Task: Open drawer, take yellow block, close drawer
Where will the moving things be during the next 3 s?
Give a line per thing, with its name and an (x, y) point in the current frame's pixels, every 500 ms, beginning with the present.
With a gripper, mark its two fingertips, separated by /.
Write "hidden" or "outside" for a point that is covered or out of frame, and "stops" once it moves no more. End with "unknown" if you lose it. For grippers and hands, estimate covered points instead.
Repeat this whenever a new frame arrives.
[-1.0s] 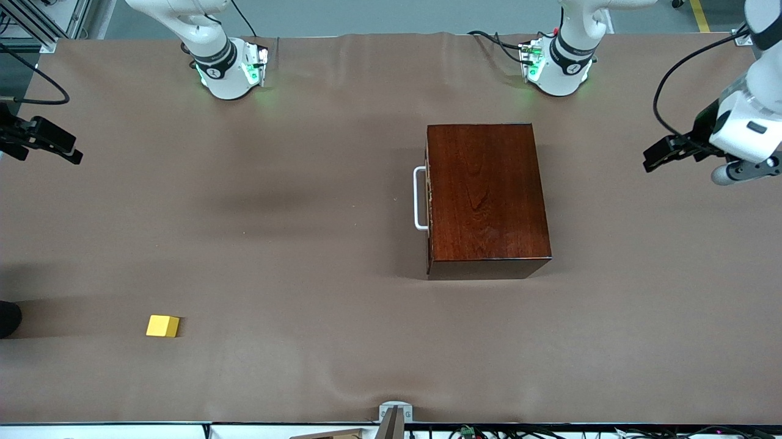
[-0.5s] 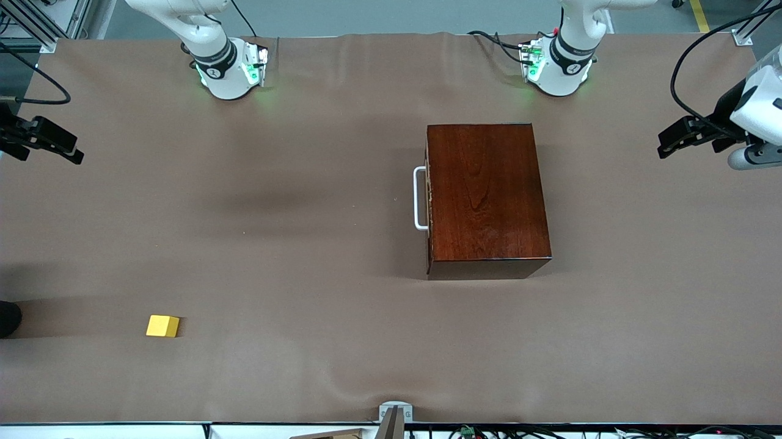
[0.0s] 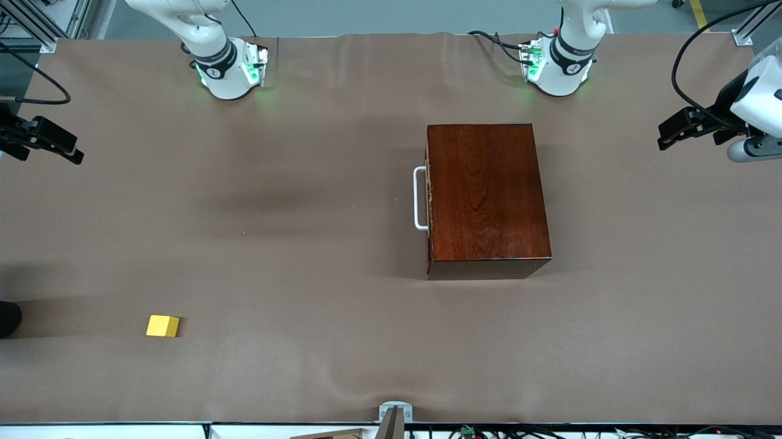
robot's left gripper: (662, 146)/(714, 141) (665, 147)/(716, 141) (679, 149)/(731, 145) (682, 152)/(735, 147) (683, 155)/(737, 151) (677, 161)/(728, 157) (672, 160)/(724, 156)

